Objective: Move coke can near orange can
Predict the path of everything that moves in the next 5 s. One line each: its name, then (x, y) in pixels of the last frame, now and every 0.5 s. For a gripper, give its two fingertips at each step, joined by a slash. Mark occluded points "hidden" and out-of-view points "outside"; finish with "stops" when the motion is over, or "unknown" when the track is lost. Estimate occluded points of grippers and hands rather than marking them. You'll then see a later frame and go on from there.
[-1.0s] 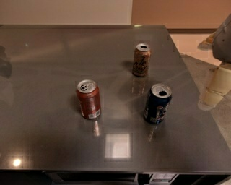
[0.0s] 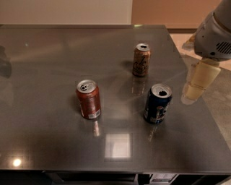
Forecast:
red coke can: (89, 100) (89, 100) (89, 100) (89, 100) (89, 100) (89, 100) (89, 100) (89, 99) (88, 99) (97, 91) (113, 82)
robot gripper: (187, 102)/(184, 47) (170, 101)/(166, 49) (154, 99)/(151, 49) (138, 104)/(133, 51) (118, 111)/(114, 57) (104, 116)/(101, 64) (95, 117)/(93, 71) (90, 114)/(88, 77) (88, 105)/(87, 84) (96, 96)/(97, 78) (110, 85)/(112, 68)

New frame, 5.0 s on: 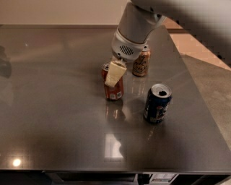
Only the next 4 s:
red coke can: (113, 82) (127, 73) (139, 65) (145, 63) (149, 65) (150, 68) stops
robot gripper: (110, 85)/(112, 68) (122, 76)/(126, 60) (134, 67)/(138, 53) (139, 65)/(145, 51) (143, 66)/(148, 53) (145, 68)/(150, 55) (145, 70)/(150, 57) (141, 74)/(149, 53) (137, 78)/(148, 49)

